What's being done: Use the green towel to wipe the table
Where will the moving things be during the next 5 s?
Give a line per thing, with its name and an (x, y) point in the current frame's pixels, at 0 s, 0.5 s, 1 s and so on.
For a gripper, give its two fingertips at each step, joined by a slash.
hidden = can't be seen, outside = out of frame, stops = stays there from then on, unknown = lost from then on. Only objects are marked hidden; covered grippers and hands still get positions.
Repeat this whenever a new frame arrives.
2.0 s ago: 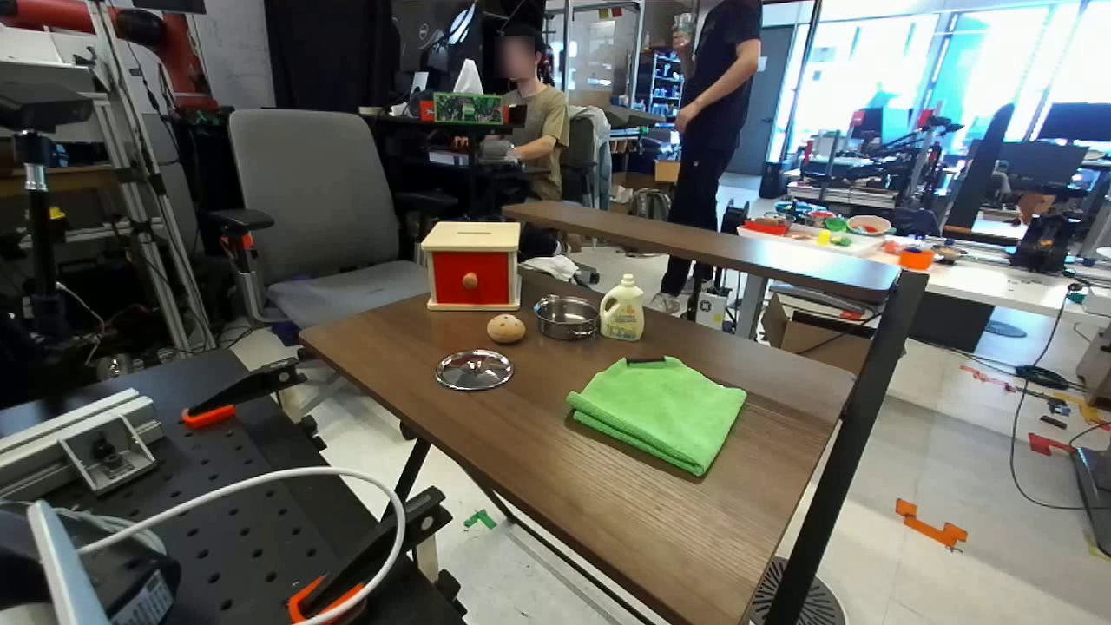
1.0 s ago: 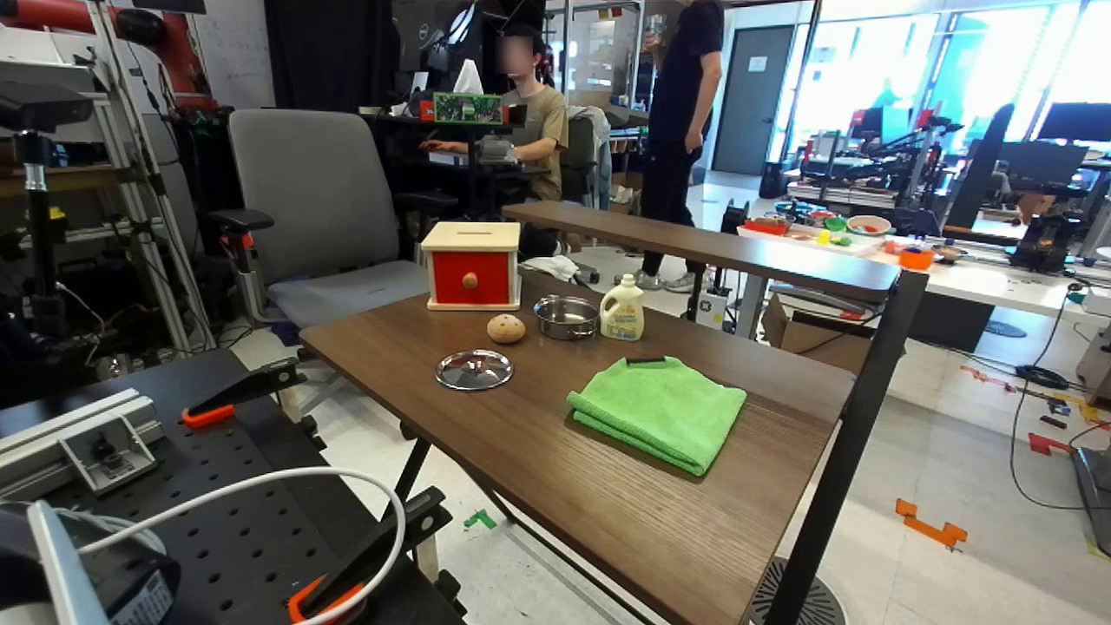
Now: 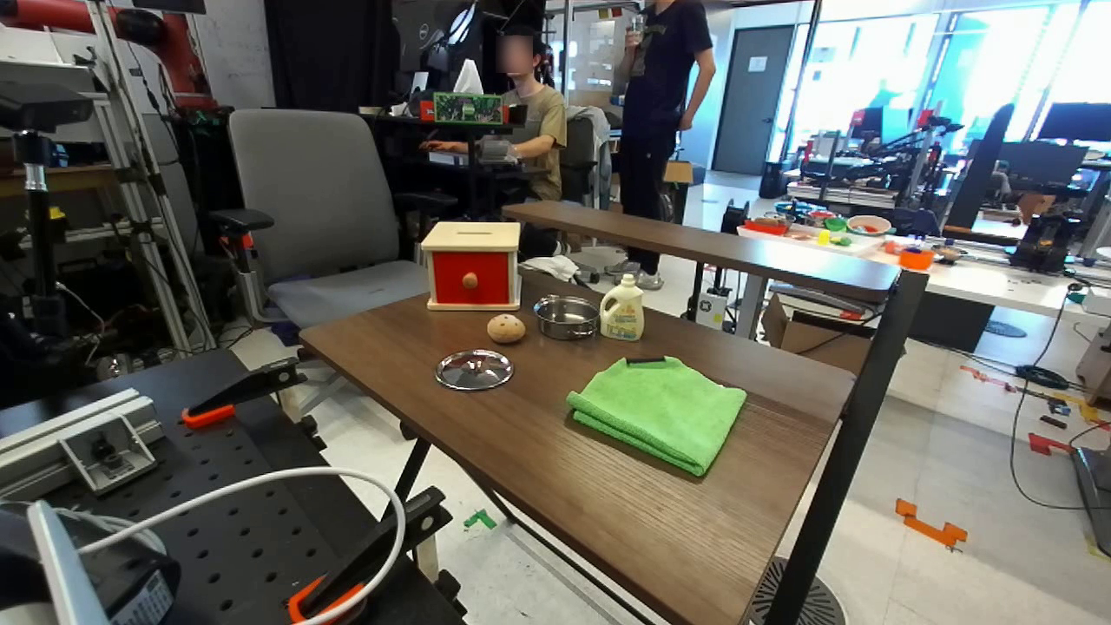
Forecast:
gripper: outside outside outside outside outside outside/(915, 53) (947, 179)/(807, 146) (901, 179)/(782, 138) (899, 179)/(781, 138) (900, 179)/(781, 138) (840, 224)/(745, 180)

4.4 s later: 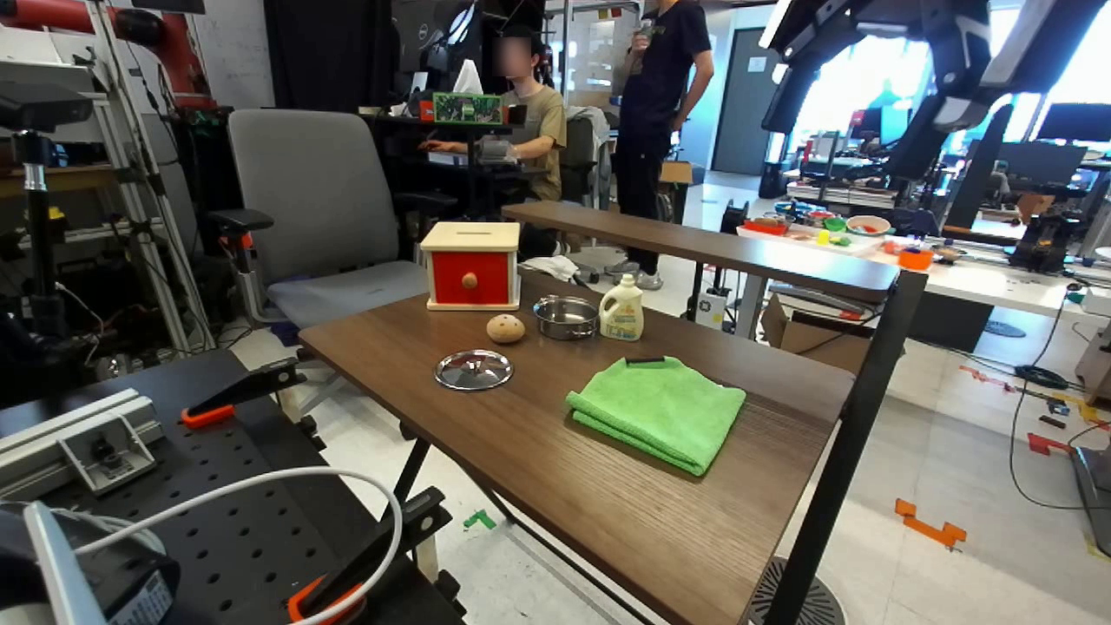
gripper: (900, 179)/(781, 138) (854, 213)/(753, 168) (808, 272)/(727, 244) (746, 315)/(681, 293) (718, 330)/(660, 305) (705, 338)/(649, 313) (706, 339)/(649, 314) (688, 360)/(635, 333) (669, 389)/(618, 360) (667, 404)/(616, 373) (666, 406)/(612, 375)

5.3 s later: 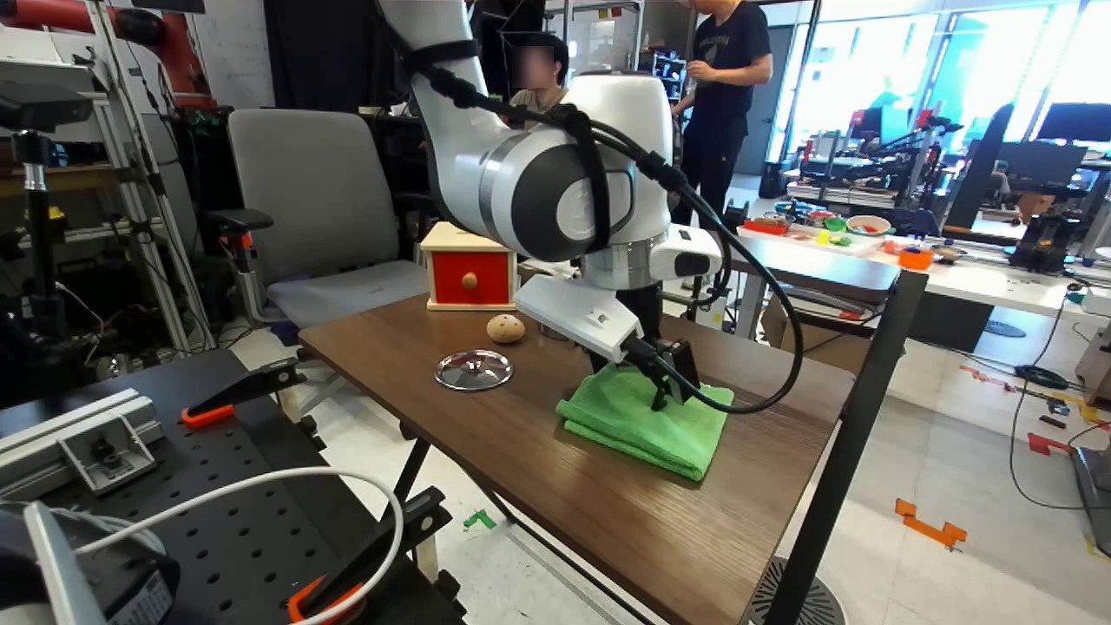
green towel: (647, 418) (615, 444) (630, 457) (669, 463) (696, 450) (705, 437) (696, 439) (677, 450) (636, 472) stops
gripper: (659, 413)/(603, 382) (627, 452)/(569, 416) (635, 468)/(575, 429) (687, 473)/(624, 432) (711, 436)/(650, 403) (727, 392)/(669, 367) (713, 402)/(655, 379) (688, 410)/(628, 387) (641, 426)/(579, 403) (659, 429)/(598, 404) (693, 425)/(632, 402)

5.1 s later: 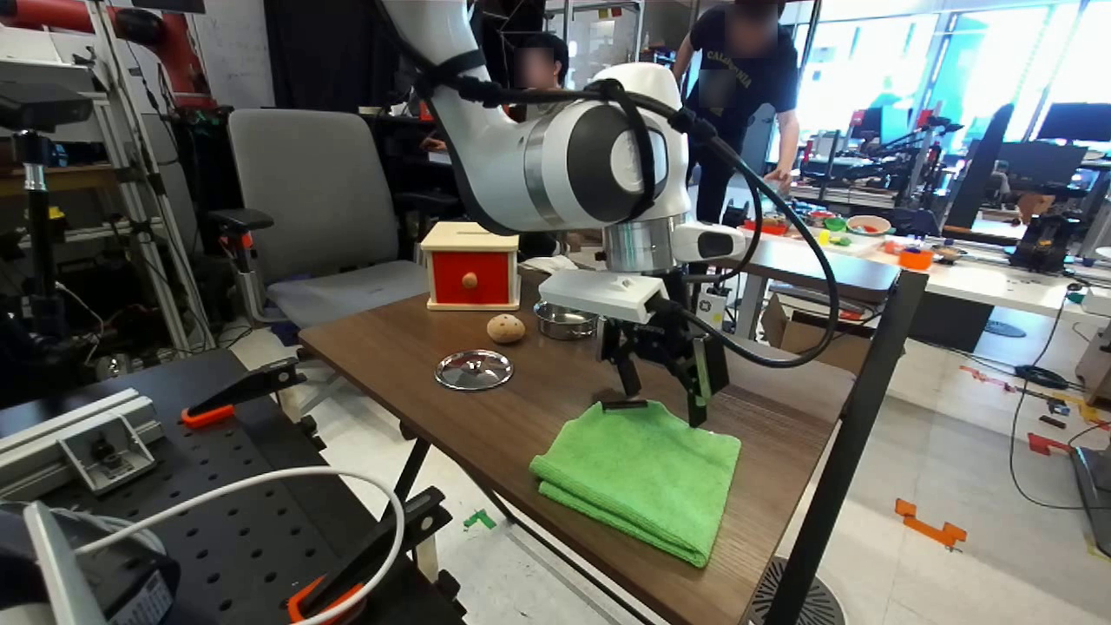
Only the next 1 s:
gripper: (695, 423)/(634, 401) (711, 400)/(645, 377) (668, 347)/(597, 314)

